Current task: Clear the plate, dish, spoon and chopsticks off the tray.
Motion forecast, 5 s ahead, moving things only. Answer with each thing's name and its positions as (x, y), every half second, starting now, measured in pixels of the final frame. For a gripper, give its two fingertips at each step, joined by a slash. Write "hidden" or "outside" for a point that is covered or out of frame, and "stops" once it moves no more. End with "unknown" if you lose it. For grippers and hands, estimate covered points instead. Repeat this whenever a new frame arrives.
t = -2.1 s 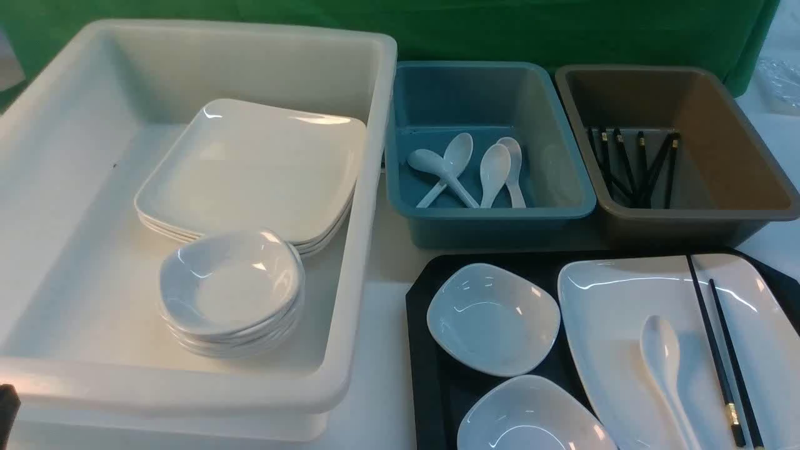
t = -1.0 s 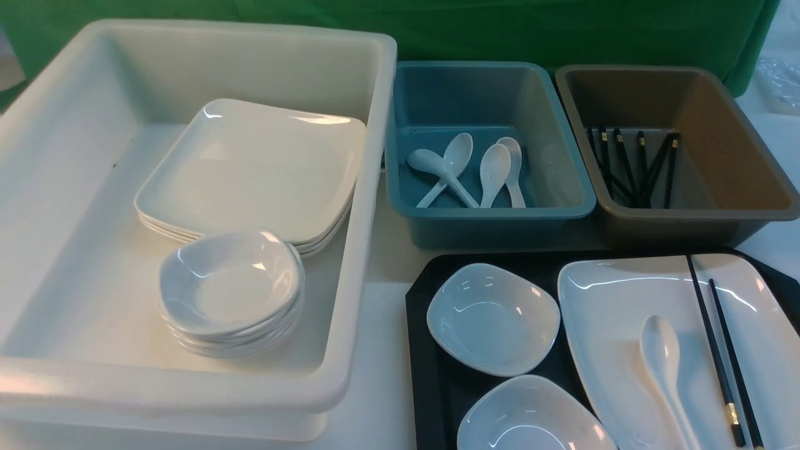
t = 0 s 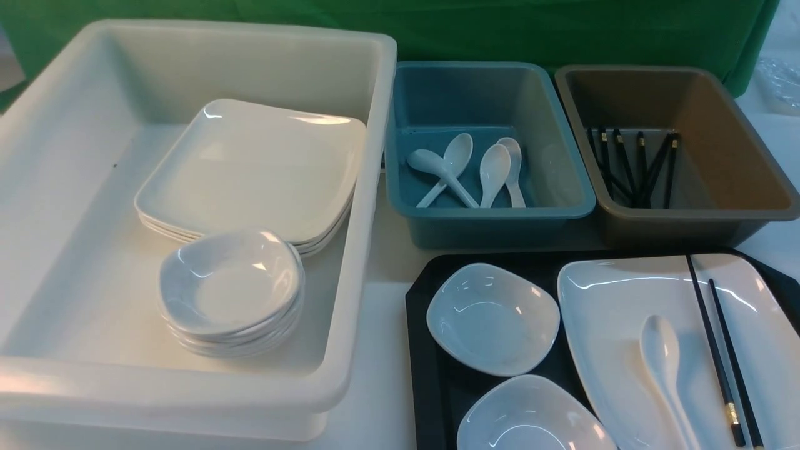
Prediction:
black chopstick with gold band: (715, 351) (715, 351) (715, 351) (715, 351) (715, 351) (717, 351) (725, 348) (736, 312) (723, 212) (693, 181) (663, 150)
black chopstick with gold band: (738, 370) (738, 370) (738, 370) (738, 370) (738, 370) (737, 371) (739, 371) (756, 344) (750, 261) (713, 214) (676, 167)
robot's left gripper: outside (166, 215)/(166, 215) (407, 299)/(407, 299) (579, 276)/(579, 277) (596, 268)/(596, 268) (596, 267)/(597, 267) (596, 267)/(597, 267) (597, 267)/(597, 267) (593, 124)/(593, 124) (592, 61)/(593, 61) (588, 76)/(588, 76)
robot's right gripper: outside outside outside (772, 339)/(798, 341) (700, 342)/(749, 349) (698, 359)/(733, 364) (720, 364)/(735, 365) (726, 352)/(741, 354) (715, 203)/(729, 205) (707, 51)/(719, 55) (668, 94)/(682, 99)

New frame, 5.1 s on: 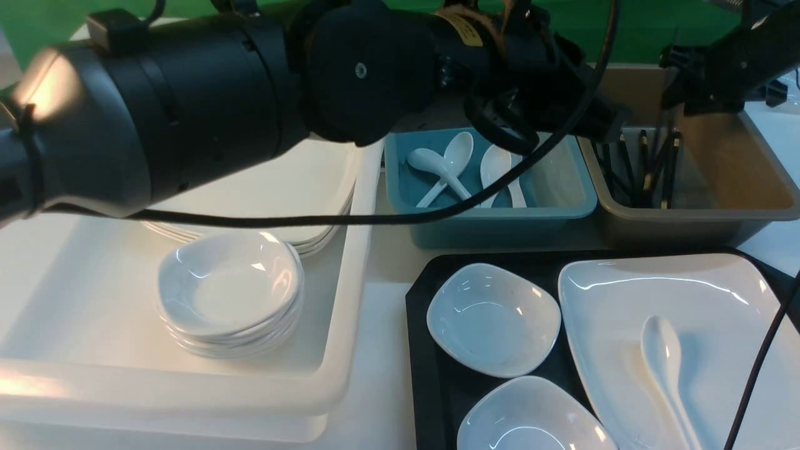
black chopstick with gold band: (658, 144) (619, 167) stops
black chopstick with gold band: (669, 157) (655, 170) stops
white soup spoon: (669, 380) (669, 380) (669, 380) (671, 362) (646, 228) (559, 107) (485, 170) (474, 175) hidden hidden (474, 175)
robot's left gripper: (587, 80)/(588, 80) (575, 159)/(575, 160) (527, 291)/(527, 291) (503, 328)/(503, 329) (510, 201)/(511, 201) (456, 56)/(456, 56) (434, 159)/(435, 159) (496, 340)/(496, 340) (487, 389)/(497, 399) (473, 397)/(505, 429) (484, 425)/(495, 435)
robot's right gripper: (660, 106)/(683, 115) (707, 145)/(710, 146) (668, 370)/(712, 367) (664, 431)/(686, 429) (656, 246)/(671, 245) (543, 97)/(554, 99) (528, 124)/(551, 126) (715, 67)/(719, 66) (785, 386)/(787, 384) outside (734, 449)/(736, 447)

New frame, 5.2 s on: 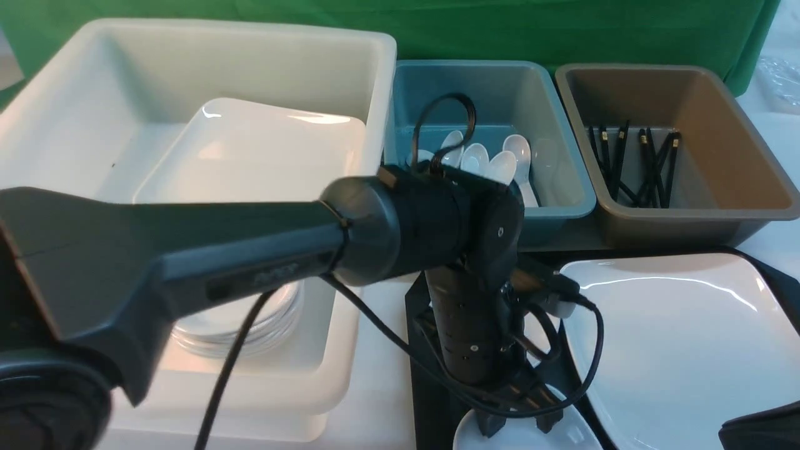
small white dish: (529, 442) (544, 363) (326, 261) (204, 219) (228, 266) (230, 277) stops
small white dish: (492, 319) (492, 319) (492, 319) (492, 319) (492, 319) (492, 319) (492, 319) (492, 319) (490, 314) (480, 290) (396, 117)
robot's left gripper: (487, 418)/(495, 425) (512, 297)/(515, 299) (220, 121)/(223, 120) (154, 241)/(156, 240) (132, 283)/(164, 266) (171, 173)/(186, 170) (528, 326)/(532, 328) (517, 352)/(549, 399) (508, 351)/(531, 387) (529, 332)/(532, 337) (510, 95)/(513, 98)
robot's right gripper: (732, 442)/(734, 440) (759, 323)/(760, 320) (637, 183)/(638, 180) (382, 206)/(383, 204) (366, 213)/(368, 210) (657, 128)/(660, 125) outside outside (753, 339)/(754, 338) (744, 333)/(746, 331) (785, 172)/(786, 171)

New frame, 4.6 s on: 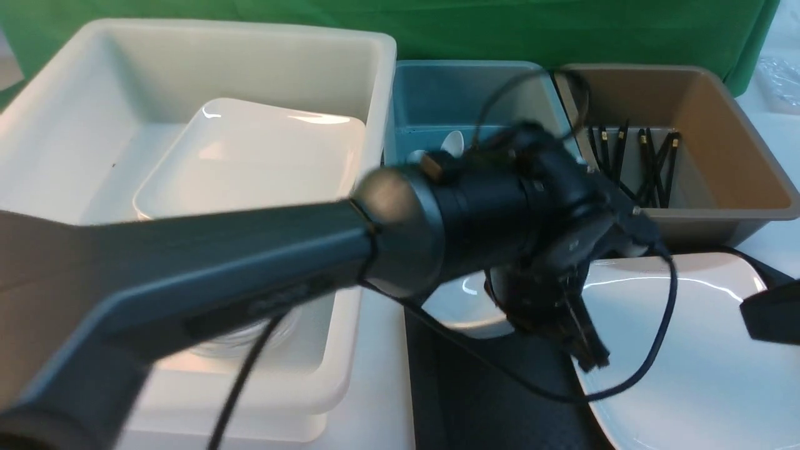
small white dish: (478, 285) (375, 75) (198, 214) (206, 233) (215, 253) (224, 273) (224, 273) hidden hidden hidden (224, 273)
white square plate: (694, 365) (694, 365) (694, 365) (694, 365) (694, 365) (694, 365) (694, 365) (694, 365) (696, 367) (686, 356) (649, 310)
robot's left gripper: (533, 316)/(536, 319) (442, 58)/(445, 61) (240, 191)/(244, 192) (263, 246)/(268, 248) (262, 201)/(312, 213) (527, 196)/(528, 197) (563, 258)/(595, 266) (556, 273)/(600, 286) (567, 286)/(592, 293) (582, 277)/(594, 280) (598, 188)/(601, 189)
robot's right gripper: (751, 319)/(753, 317) (778, 142)/(779, 141) (512, 170)/(514, 169) (449, 166)/(451, 165) (555, 122)/(558, 120) outside outside outside outside outside outside

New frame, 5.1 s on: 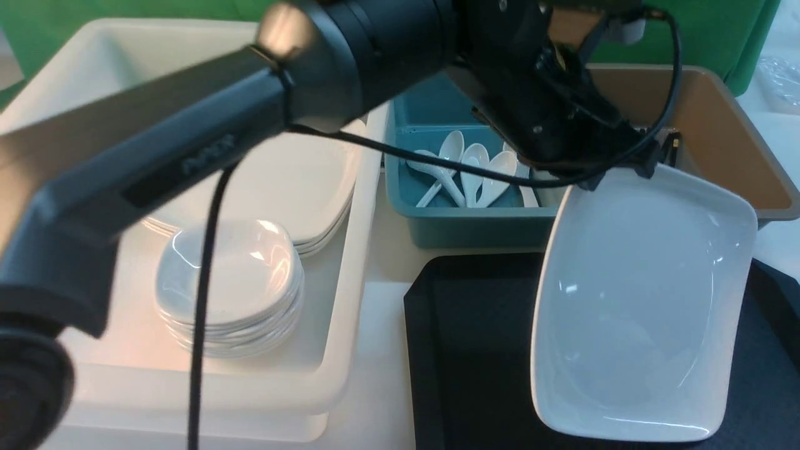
white square plate: (641, 301) (612, 195) (352, 45) (314, 79) (276, 114) (246, 145) (249, 161) (254, 167) stops
robot's left gripper: (594, 173)/(597, 175) (533, 54)/(536, 55) outside (49, 21)/(51, 18) (105, 113)/(107, 111) (139, 162)/(143, 157) (135, 196)/(167, 169) (135, 158)/(162, 143) (272, 97)/(272, 97) (235, 182)/(235, 182) (117, 417)/(117, 417)
robot's right gripper: outside outside (638, 102)/(641, 101) (479, 59)/(482, 57) (411, 89)/(413, 87) (407, 89)/(409, 88) (406, 89)/(409, 88) (406, 89)/(408, 88) outside outside outside

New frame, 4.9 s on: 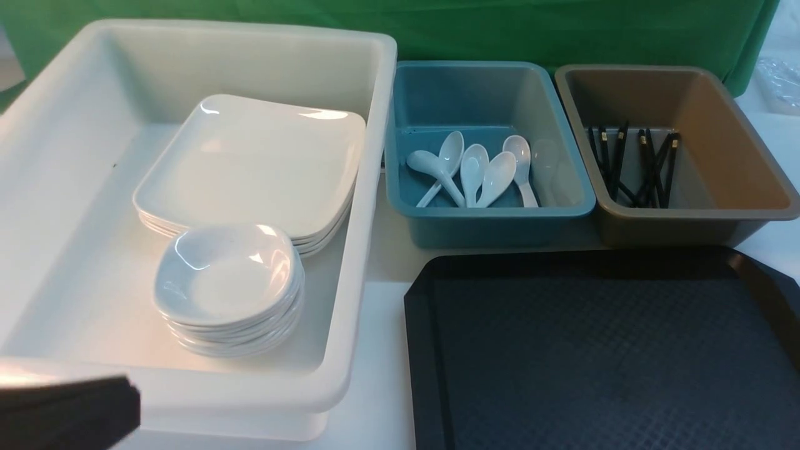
robot's left gripper: (127, 390)/(128, 390) (98, 408)/(98, 408) (87, 388)/(87, 388) (5, 321)/(5, 321) (10, 392)/(10, 392) stops

